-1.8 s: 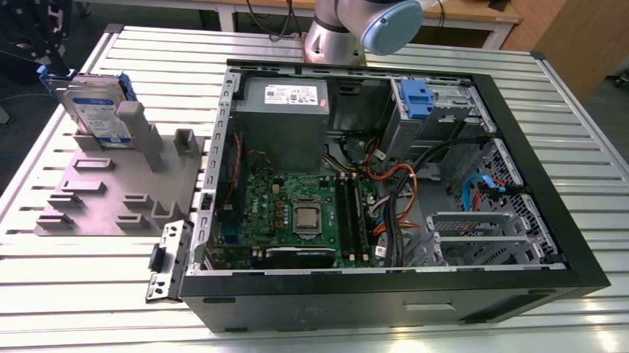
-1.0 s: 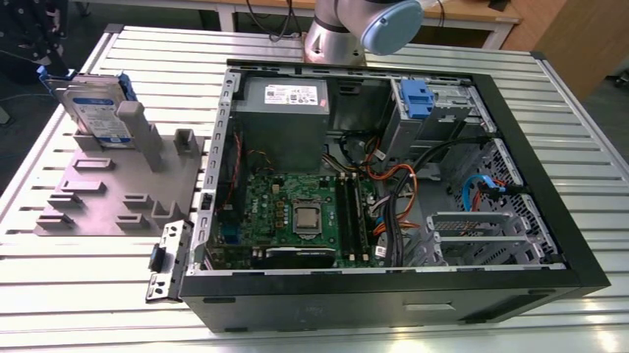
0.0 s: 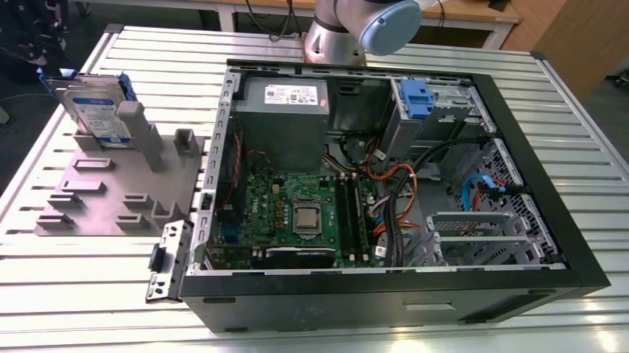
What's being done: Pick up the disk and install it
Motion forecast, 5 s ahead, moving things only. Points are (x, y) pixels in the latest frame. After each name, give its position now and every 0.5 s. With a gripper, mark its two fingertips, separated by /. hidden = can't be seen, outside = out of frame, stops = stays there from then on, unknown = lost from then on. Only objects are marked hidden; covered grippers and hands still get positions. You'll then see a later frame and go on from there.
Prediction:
gripper: (66, 68)/(60, 74) (69, 66)/(57, 78) (68, 67)/(58, 79) (67, 66)/(53, 81) (68, 68)/(55, 83) (70, 70)/(56, 85) (71, 71)/(58, 85) (73, 70)/(60, 85) stops

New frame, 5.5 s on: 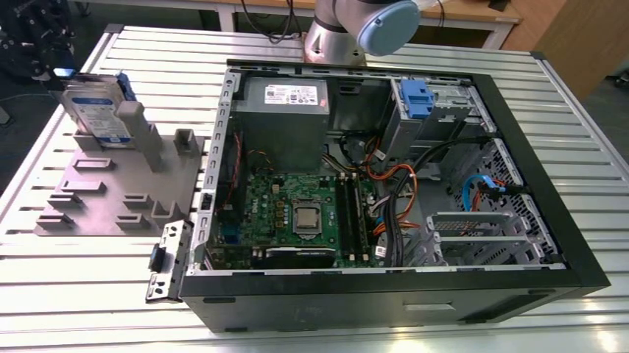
gripper: (76, 72)/(61, 90) (75, 72)/(60, 90) (75, 74)/(61, 92) (75, 78)/(62, 96) (76, 80)/(63, 97) (76, 83)/(65, 97) (76, 83)/(65, 97) (76, 83)/(66, 98) stops

